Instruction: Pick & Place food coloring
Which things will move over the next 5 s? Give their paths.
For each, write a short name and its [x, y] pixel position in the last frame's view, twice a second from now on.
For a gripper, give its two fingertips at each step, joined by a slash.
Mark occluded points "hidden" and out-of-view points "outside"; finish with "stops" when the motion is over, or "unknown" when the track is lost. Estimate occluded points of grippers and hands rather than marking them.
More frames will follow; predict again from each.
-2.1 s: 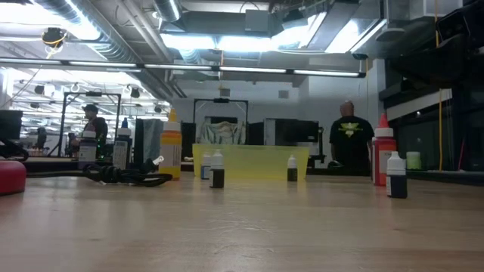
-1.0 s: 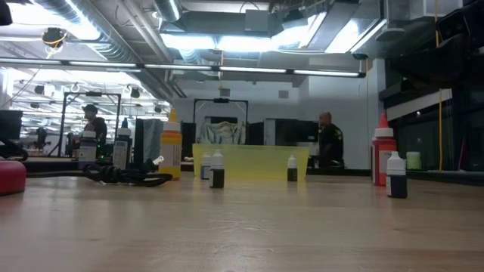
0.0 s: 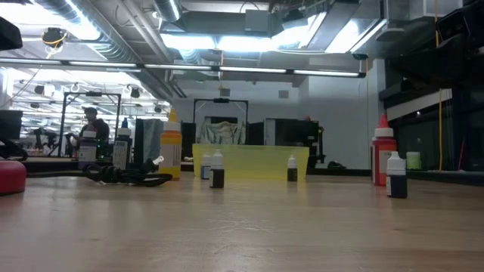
small orange food coloring bottle: hidden hidden hidden hidden hidden hidden hidden hidden hidden [235, 18] [246, 61]
robot's left gripper: outside outside outside outside outside outside outside outside outside [235, 19]/[237, 18] [249, 59]/[250, 58]

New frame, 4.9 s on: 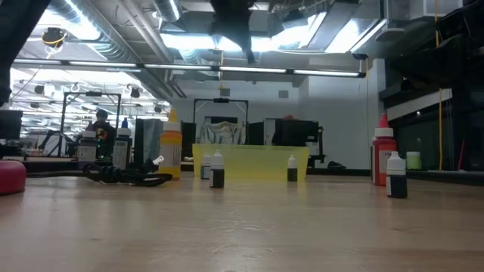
small orange food coloring bottle: [249, 53] [237, 94] [231, 120] [222, 136] [215, 149] [208, 157] [202, 165] stops
robot's left gripper: [248, 51]/[250, 50] [236, 94]/[238, 94] [230, 119]/[232, 119] [225, 138]/[227, 138] [216, 150]/[219, 150] [210, 160]/[212, 161] [207, 161]/[214, 162] [214, 138]/[221, 138] [223, 99]/[230, 96] [231, 87]/[234, 82] [232, 108]/[228, 103]

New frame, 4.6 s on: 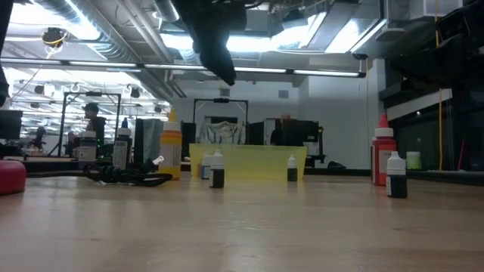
small black food coloring bottle: [217, 169] [217, 169] [217, 169] [217, 169] [217, 169] [218, 169] [218, 164] [230, 123] [227, 108] [223, 126] [219, 149]
robot's left gripper: [234, 84]/[234, 78] [229, 116]/[223, 112] [232, 134]/[223, 130] [227, 147]/[217, 143] [226, 163]/[216, 161] [221, 164]/[216, 163] [222, 161]/[220, 161] [232, 117]/[232, 116] [224, 106]/[225, 106] [227, 129]/[227, 130] [222, 152]/[222, 153]

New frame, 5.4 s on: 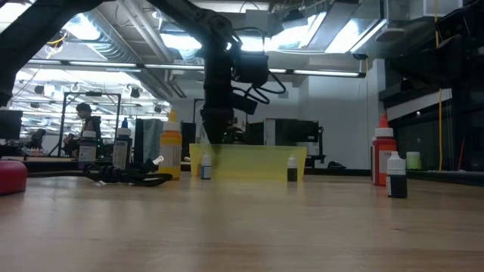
robot's left gripper: [218, 153]/[218, 154] [220, 155]/[220, 156] [217, 159]/[217, 160] [227, 147]/[227, 149] [249, 126]/[245, 127] [238, 127]/[227, 127] [223, 140]/[213, 139] [214, 151]/[206, 151] [214, 159]/[208, 159] [211, 164]/[206, 164] [211, 165]/[206, 164]

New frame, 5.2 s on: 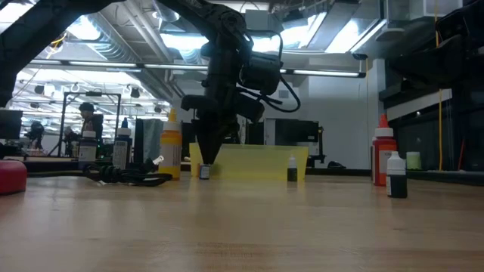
small blue food coloring bottle: [205, 166] [211, 156] [218, 146] [227, 134] [230, 134] [226, 153] hidden hidden hidden hidden hidden
robot's left gripper: [210, 164]/[208, 164] [209, 164]/[207, 164] [219, 147]/[218, 147] [235, 123]/[235, 123] [232, 133]/[232, 133] [225, 157]/[225, 157] [221, 161]/[221, 162] [231, 142]/[232, 143] [211, 101]/[223, 104] [171, 86]/[187, 89] [123, 98]/[144, 103]

